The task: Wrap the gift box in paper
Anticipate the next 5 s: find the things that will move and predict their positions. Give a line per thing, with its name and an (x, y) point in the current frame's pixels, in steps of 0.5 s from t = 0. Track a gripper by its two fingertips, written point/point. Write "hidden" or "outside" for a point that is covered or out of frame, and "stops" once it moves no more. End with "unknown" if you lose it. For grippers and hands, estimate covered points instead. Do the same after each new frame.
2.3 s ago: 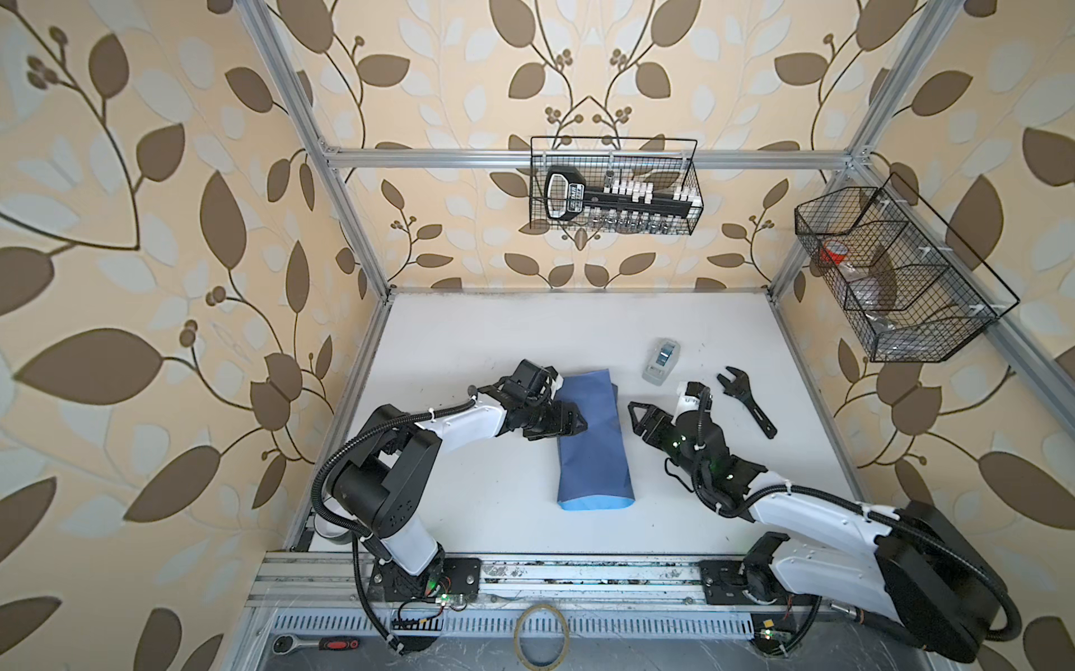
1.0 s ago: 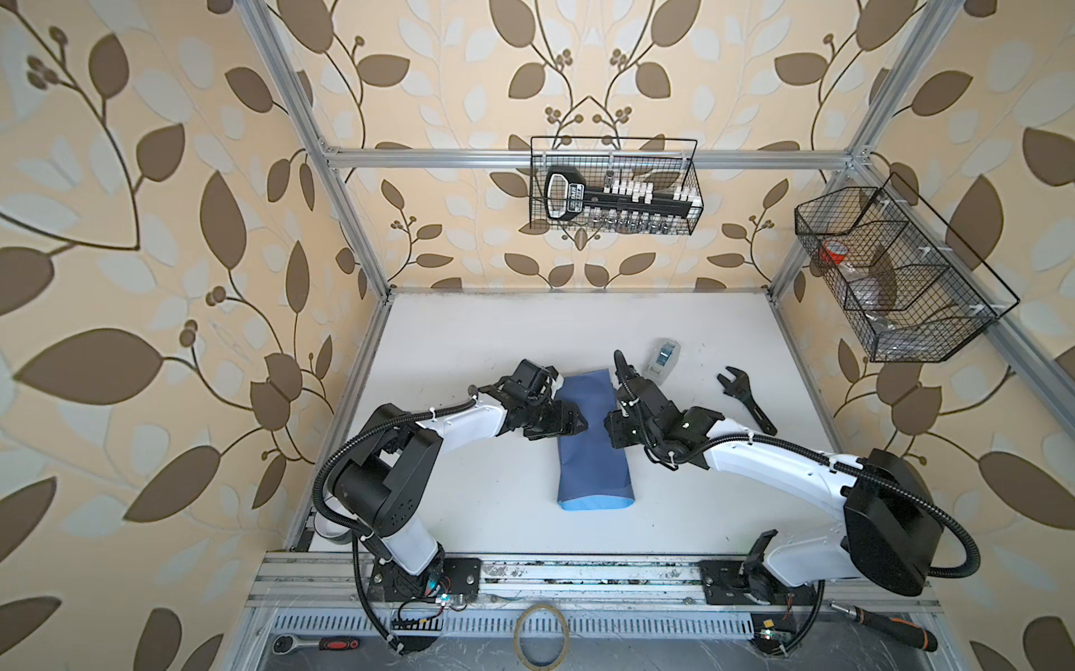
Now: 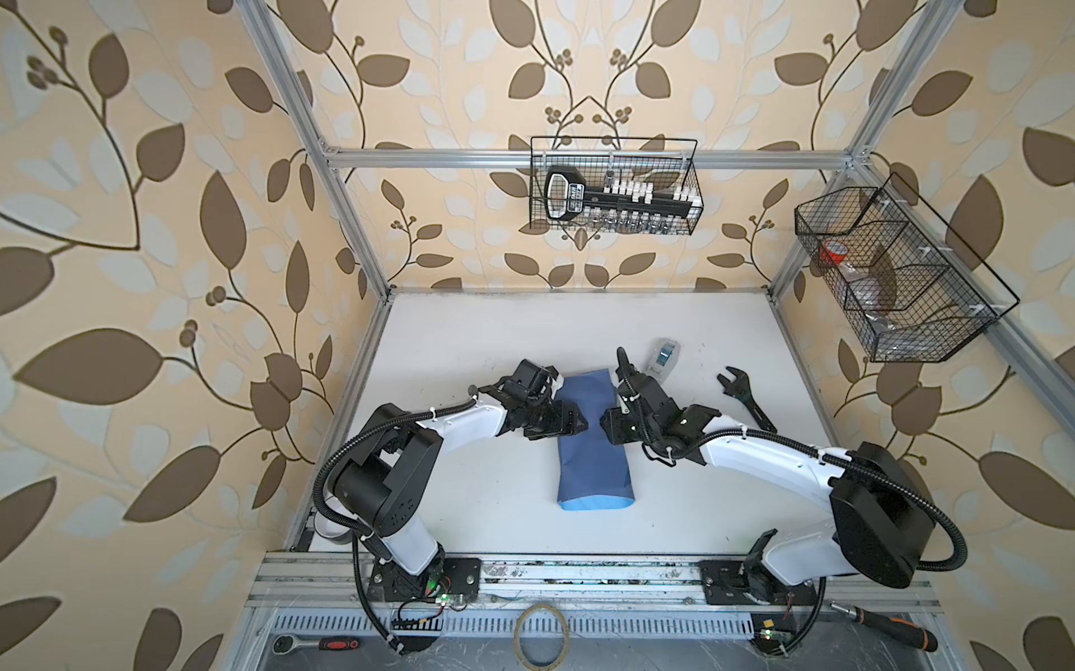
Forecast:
gift box in blue wrapping paper: (593, 438) (593, 438) (593, 438) (593, 438) (592, 437) (591, 436) (589, 435) (588, 432) (584, 423) stops
robot's left gripper: (558, 433)/(586, 429) (558, 433)/(586, 429) (558, 433)/(586, 429) (558, 433)/(586, 429) (558, 433)/(586, 429) (562, 427)/(590, 423) (541, 423)/(578, 418) (550, 447)/(572, 440) (547, 416)/(577, 406) (540, 462)/(569, 461) (542, 460)/(570, 461)
robot's right gripper: (600, 422)/(617, 420) (601, 421)/(620, 419) (598, 423)/(620, 421) (594, 424)/(617, 422) (589, 423)/(615, 423) (612, 413)/(641, 415) (612, 442)/(640, 440) (600, 445)/(620, 445) (593, 411)/(617, 413) (597, 456)/(623, 449) (605, 455)/(625, 449)

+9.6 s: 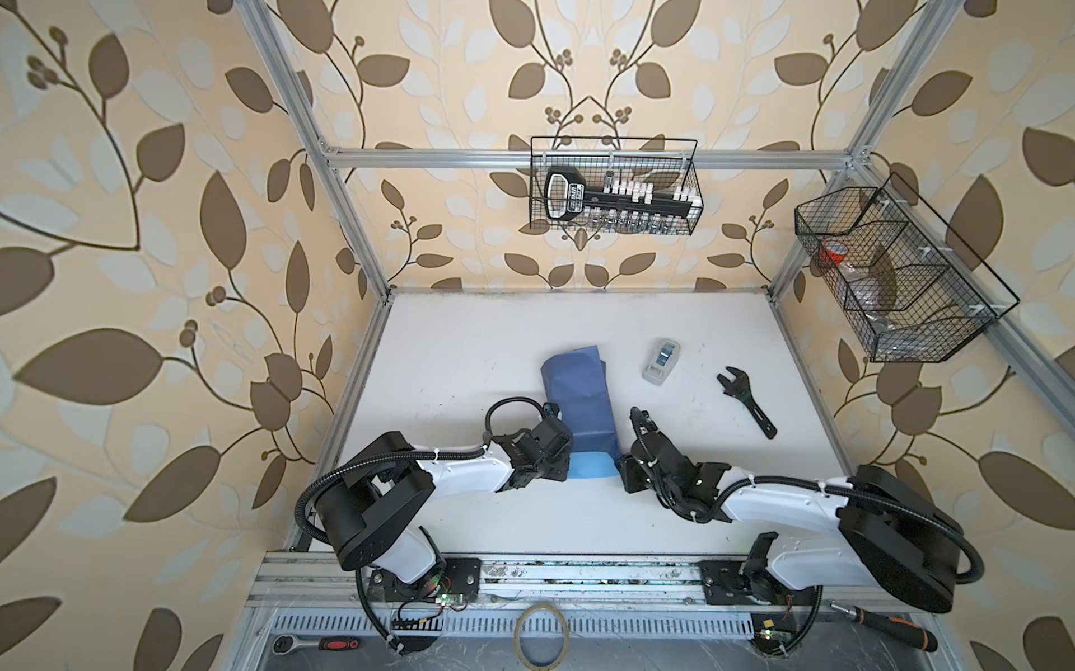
robot's left gripper: (555, 458)/(557, 458) (555, 458)/(557, 458) (541, 452)/(570, 457) (536, 407)/(574, 433) (567, 406)/(579, 446) (567, 412)/(574, 443) stops
robot's right gripper: (616, 462)/(630, 459) (613, 460)/(633, 454) (609, 451)/(622, 448) (609, 449)/(621, 446) (607, 449)/(619, 446) (608, 448)/(620, 444) (626, 442)/(640, 440) (622, 454)/(632, 453) (612, 452)/(620, 451) (608, 448)/(616, 447) (605, 445)/(611, 444)

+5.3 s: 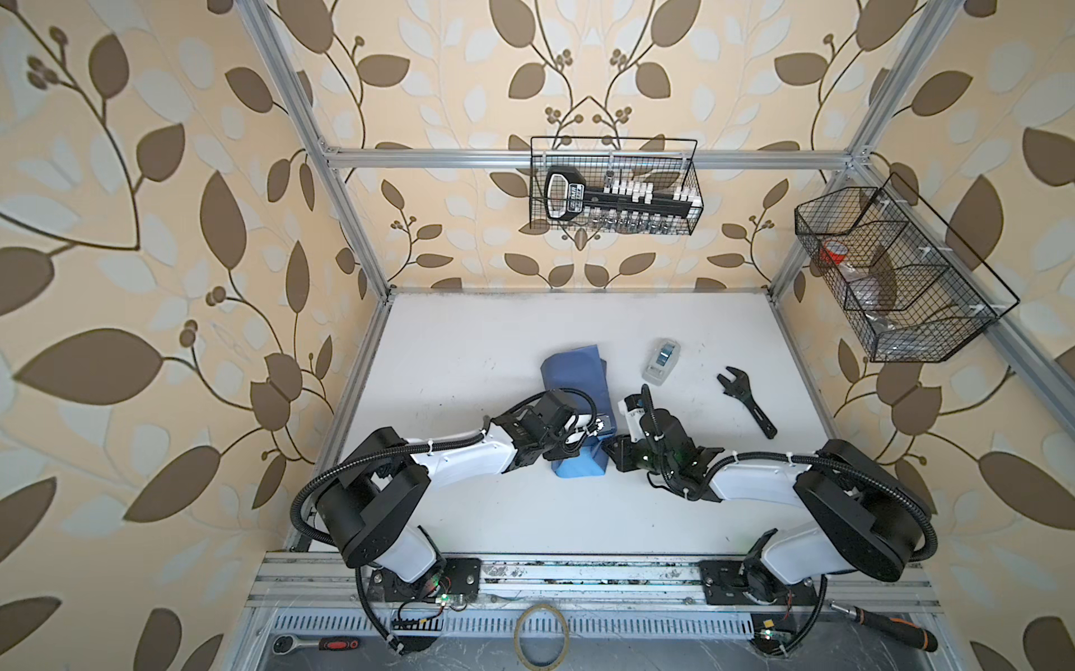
robot's right gripper: (602, 446)/(608, 445) (599, 446)/(603, 446) (599, 445)/(604, 445) (598, 444)/(602, 444) (593, 454)/(596, 454) (587, 466)/(589, 466) (592, 458)/(594, 458) (599, 448)/(601, 448) (597, 450)/(598, 450) (590, 466)/(591, 466) (598, 447)/(599, 447)

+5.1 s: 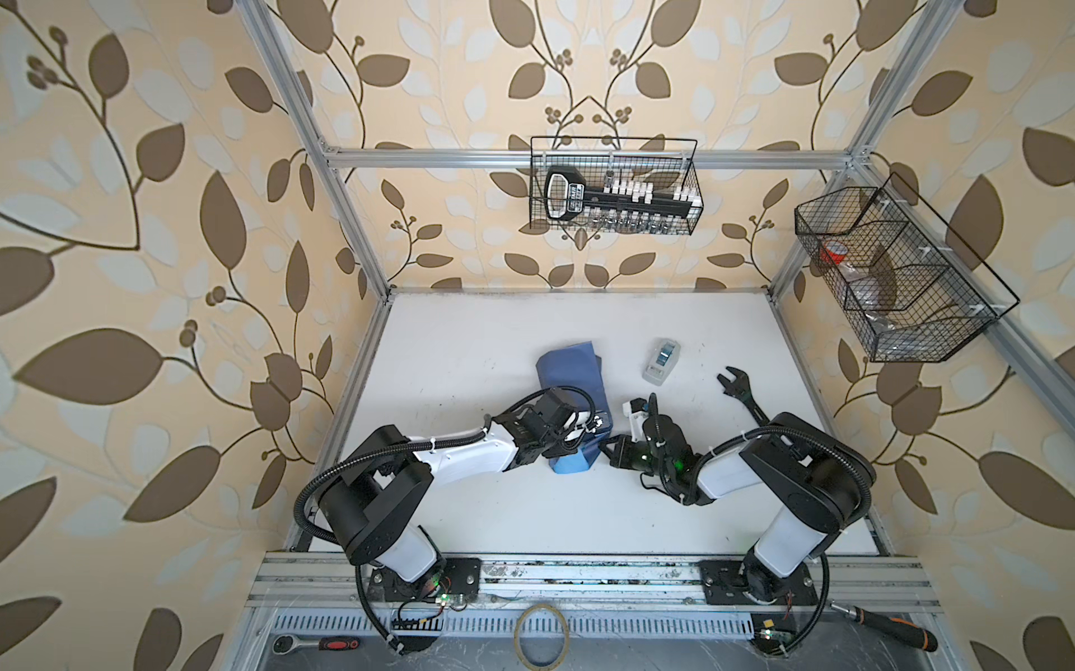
robot's left gripper: (564, 406)/(570, 438) (563, 405)/(571, 440) (568, 384)/(591, 424) (523, 407)/(550, 406) (552, 410)/(568, 407) (537, 405)/(561, 401) (515, 446)/(524, 444) (536, 453)/(543, 453) (547, 458)/(553, 458) (554, 458)/(559, 458) (559, 456)/(565, 456)
robot's right gripper: (600, 445)/(601, 445) (603, 440)/(608, 441) (625, 420)/(646, 421) (596, 406)/(617, 409) (592, 418)/(608, 421) (613, 418)/(638, 415) (581, 424)/(593, 418) stops

